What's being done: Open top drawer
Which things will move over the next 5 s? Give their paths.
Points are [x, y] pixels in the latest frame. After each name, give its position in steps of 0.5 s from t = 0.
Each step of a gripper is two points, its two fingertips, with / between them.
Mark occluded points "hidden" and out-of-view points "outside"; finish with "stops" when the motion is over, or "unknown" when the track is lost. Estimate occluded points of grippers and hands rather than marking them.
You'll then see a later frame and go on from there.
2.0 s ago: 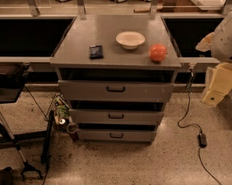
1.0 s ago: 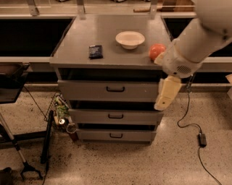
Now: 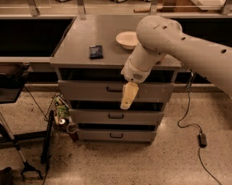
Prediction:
robot gripper with yellow fingers: [124, 109]/[124, 101] [123, 109]/[123, 102] [117, 110]/[117, 102] [114, 111]/[114, 103] [111, 111]/[112, 102] [108, 108]/[108, 99] [104, 107]/[104, 98] [103, 108]/[104, 99] [103, 109]/[104, 100] [106, 111]/[106, 102] [108, 113]/[108, 104]

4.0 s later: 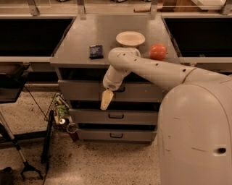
grey top drawer: [116, 87] [116, 88] [116, 89] [116, 90] [116, 91] [116, 92] stops
robot gripper with yellow fingers: [103, 109]/[104, 100] [106, 111]/[106, 102] [108, 113]/[108, 104] [110, 115]/[109, 105] [111, 116]/[110, 106] [113, 116]/[112, 106] [118, 113]/[117, 104] [123, 109]/[123, 101] [121, 111]/[121, 102] [117, 115]/[117, 106] [116, 119]/[116, 109]

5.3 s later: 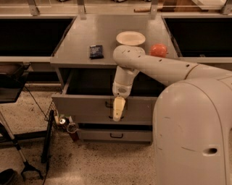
grey top drawer: [116, 94] [116, 96] [116, 97] [116, 98] [116, 99] [116, 101] [115, 104] stops
robot gripper with yellow fingers: [116, 120]/[117, 111] [120, 123]/[120, 114] [123, 125]/[122, 116] [123, 126]/[122, 117] [123, 128]/[122, 118] [125, 131]/[124, 121] [127, 132]/[126, 123] [127, 133]/[127, 123] [127, 133]/[127, 123] [128, 135]/[127, 125] [133, 141]/[132, 132]

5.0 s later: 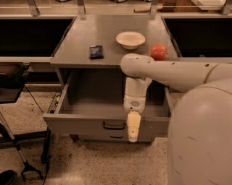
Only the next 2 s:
grey top drawer: [115, 104] [115, 106] [115, 107] [115, 109] [115, 111]
robot gripper with yellow fingers: [133, 141]/[132, 132] [136, 148]/[134, 138] [139, 153]/[137, 143] [142, 157]/[140, 146] [146, 160]/[144, 149]

